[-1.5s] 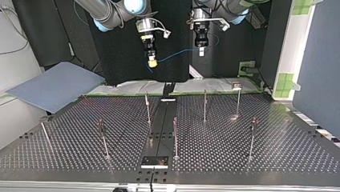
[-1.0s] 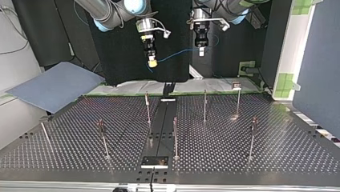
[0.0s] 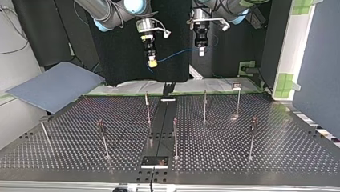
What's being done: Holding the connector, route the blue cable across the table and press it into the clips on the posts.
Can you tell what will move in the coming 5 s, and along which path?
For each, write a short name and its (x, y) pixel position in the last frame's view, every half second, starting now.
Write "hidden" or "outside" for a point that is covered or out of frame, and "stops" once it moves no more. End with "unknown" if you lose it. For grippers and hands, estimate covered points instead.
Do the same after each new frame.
robot's right gripper: (153, 63) (153, 63) (153, 63) (153, 63) (153, 63) (153, 63) (153, 63) (153, 63) (158, 60) (158, 53) (162, 60)

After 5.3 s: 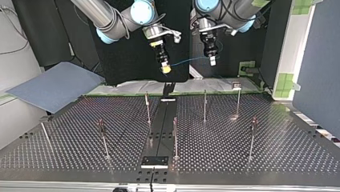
blue cable with connector: (204, 57) (211, 63) (217, 67) (222, 69) (230, 77) (237, 87) (244, 97) (251, 105) (252, 110) (252, 115) (252, 118)
robot's left gripper: (212, 64) (223, 72) (229, 71) (234, 73) (241, 80) (252, 89) (265, 101) (279, 110) (273, 116) (275, 122) (273, 125)
robot's right gripper: (166, 68) (170, 79) (176, 84) (183, 92) (191, 93) (199, 100) (205, 108) (210, 114) (213, 120) (213, 128) (213, 127)

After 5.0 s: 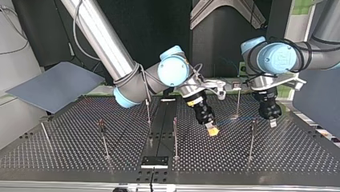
blue cable with connector: (252, 118) (252, 120) (251, 123) (250, 126) (248, 125) (247, 120) stops
robot's left gripper: (273, 125) (278, 135) (273, 137) (274, 137) (273, 131) (272, 121) (267, 111) (258, 111) (246, 117) (241, 123) (237, 131)
robot's right gripper: (213, 127) (210, 129) (206, 131) (205, 132) (200, 133) stops

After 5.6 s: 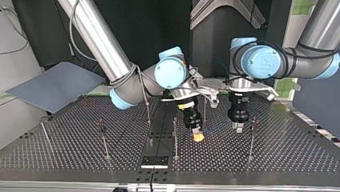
blue cable with connector: (244, 122) (243, 117) (242, 105) (240, 97) (239, 98) (239, 99) (238, 99) (238, 99) (238, 99) (237, 103) (237, 103)
robot's left gripper: (237, 129) (238, 124) (235, 110) (231, 98) (225, 93) (223, 91) (221, 93) (220, 99) (220, 104) (221, 113) (221, 113)
robot's right gripper: (198, 133) (200, 128) (197, 115) (191, 102) (189, 97) (188, 94) (186, 93) (182, 96) (178, 99) (173, 104) (172, 105)

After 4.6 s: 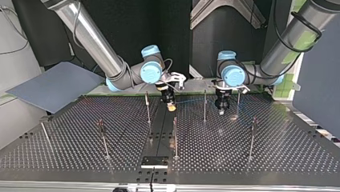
robot's left gripper: (221, 113) (221, 112) (222, 103) (218, 93) (209, 91) (196, 92) (193, 100) (193, 97) (190, 101) (189, 106) (191, 104)
robot's right gripper: (172, 105) (172, 105) (169, 104) (166, 105) stops

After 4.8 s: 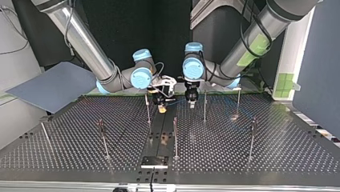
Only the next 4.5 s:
blue cable with connector: (232, 100) (231, 99) (230, 98) (224, 98) (219, 99) (215, 99) (212, 101) (208, 106) (206, 111) (204, 116)
robot's left gripper: (191, 104) (191, 104) (193, 103) (192, 107) (194, 113) (194, 117) (194, 124) (195, 131) (195, 135) (199, 144)
robot's right gripper: (163, 107) (164, 106) (159, 112) (153, 109) (146, 114) (150, 114) (146, 120) (143, 122) (140, 124) (134, 132)

